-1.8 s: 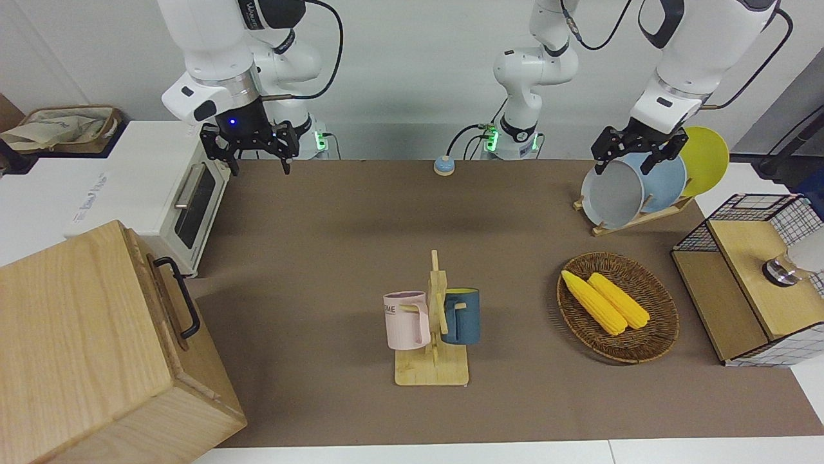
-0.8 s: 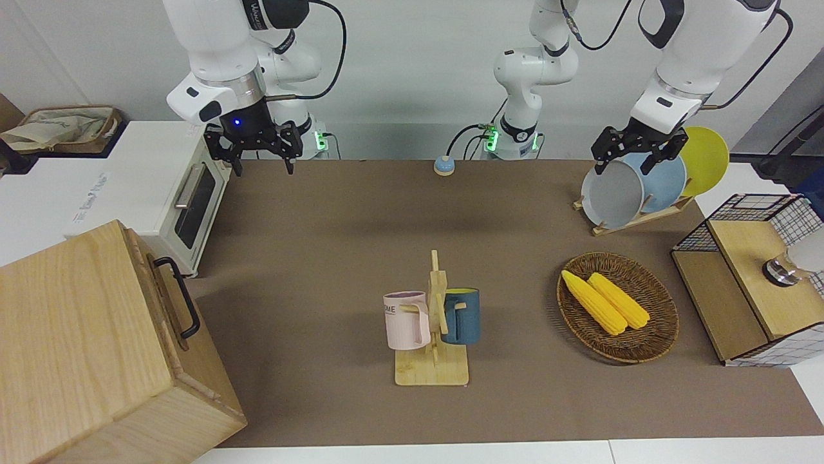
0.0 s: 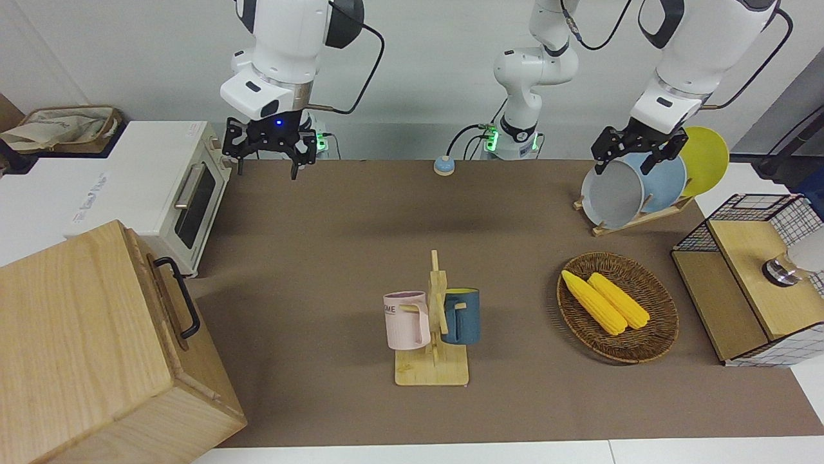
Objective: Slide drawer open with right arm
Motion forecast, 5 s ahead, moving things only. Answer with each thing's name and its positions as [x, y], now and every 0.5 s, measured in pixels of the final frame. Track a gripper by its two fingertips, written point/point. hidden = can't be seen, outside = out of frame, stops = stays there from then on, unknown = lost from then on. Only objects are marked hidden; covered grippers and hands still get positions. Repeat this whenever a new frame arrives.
wooden drawer with black handle: [103, 347] [103, 347] [103, 347] [103, 347] [103, 347] [103, 347] [103, 347] [104, 346] [120, 338] [138, 330] [174, 312]
small green packet: hidden hidden hidden hidden hidden hidden hidden hidden hidden [171, 296] [211, 278]
robot's right gripper: [242, 172]/[291, 177] [237, 180]/[282, 190] [243, 191]/[279, 208] [233, 214]/[261, 235] [208, 244]/[231, 266] [188, 261]/[211, 284] [166, 278]/[189, 300] [170, 295]/[177, 302] [175, 297]/[179, 301] [207, 281]/[211, 285] [249, 261]/[252, 265]

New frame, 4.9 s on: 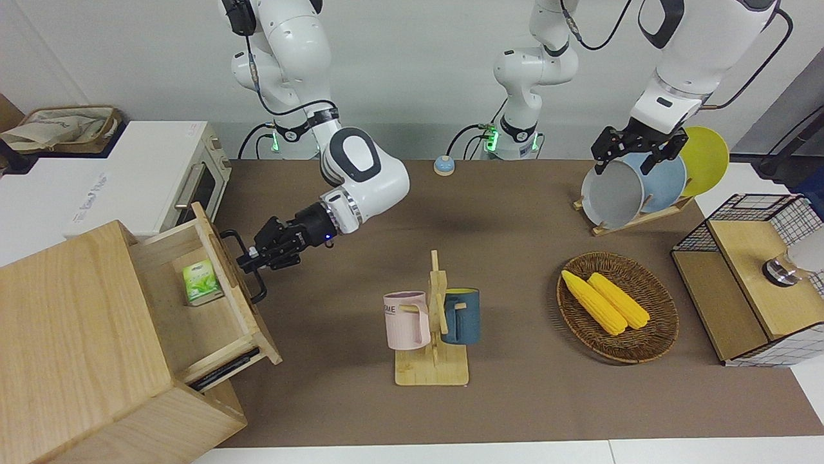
wooden drawer with black handle: [166, 316] [196, 301] [217, 290] [226, 285] [231, 283] stops
small green packet: [202, 282] [234, 267] [257, 256] [267, 251] [270, 249] stops
robot's right gripper: [238, 266]/[241, 270] [272, 250]/[275, 254] [297, 238]/[300, 243] [309, 232]/[311, 237] [314, 229]/[316, 234] [317, 228]/[322, 241] [322, 221]/[330, 243] [343, 211]/[352, 234] [350, 204]/[372, 223] [336, 192]/[372, 207] [304, 167]/[350, 176]

